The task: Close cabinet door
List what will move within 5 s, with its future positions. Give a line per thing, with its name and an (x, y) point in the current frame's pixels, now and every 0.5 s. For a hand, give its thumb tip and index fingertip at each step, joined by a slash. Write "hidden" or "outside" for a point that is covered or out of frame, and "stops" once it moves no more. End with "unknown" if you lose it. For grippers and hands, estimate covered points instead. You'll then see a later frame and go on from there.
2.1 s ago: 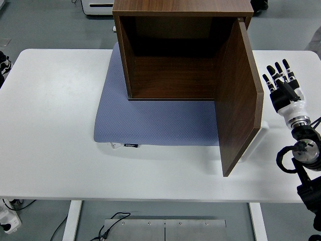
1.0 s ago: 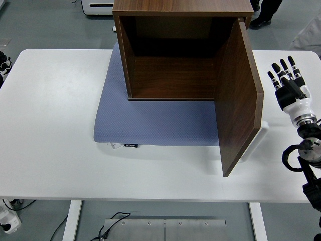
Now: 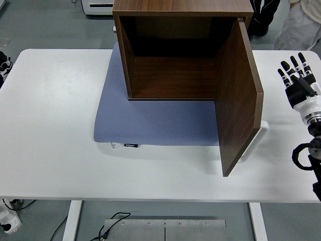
wooden cabinet door with white handle: (238, 98) (238, 98) (238, 98) (238, 98) (238, 98) (238, 98) (238, 98) (238, 98) (238, 98) (233, 98) (215, 95)
black and white robot hand: (282, 62)/(279, 70) (291, 61)/(287, 68) (311, 76)/(306, 83) (320, 87)/(315, 94) outside outside (318, 135)/(310, 121) (303, 140)/(284, 122) (274, 142)/(257, 120) (246, 148)/(234, 125) (227, 147)/(211, 124)

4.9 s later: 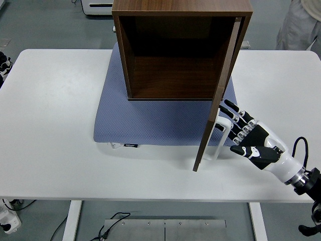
wooden cabinet door with white handle: (218, 97) (202, 88) (191, 80) (186, 74) (184, 70) (182, 65) (181, 61) (181, 57) stops
black and white robot hand: (231, 148)/(215, 125) (211, 143)/(196, 121) (194, 131)/(176, 109) (179, 127)/(162, 105) (167, 120)/(152, 100) (164, 102)/(148, 83) (169, 87)/(161, 73) (178, 77)/(175, 68) (182, 76)/(179, 67) (186, 78)/(182, 65) (213, 92)/(201, 75)

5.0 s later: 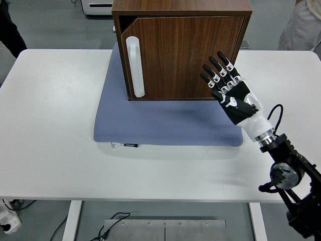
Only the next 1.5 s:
black and white robot hand: (213, 92)/(201, 75) (251, 95)/(241, 78) (267, 80)/(265, 74) (270, 67)/(268, 69)

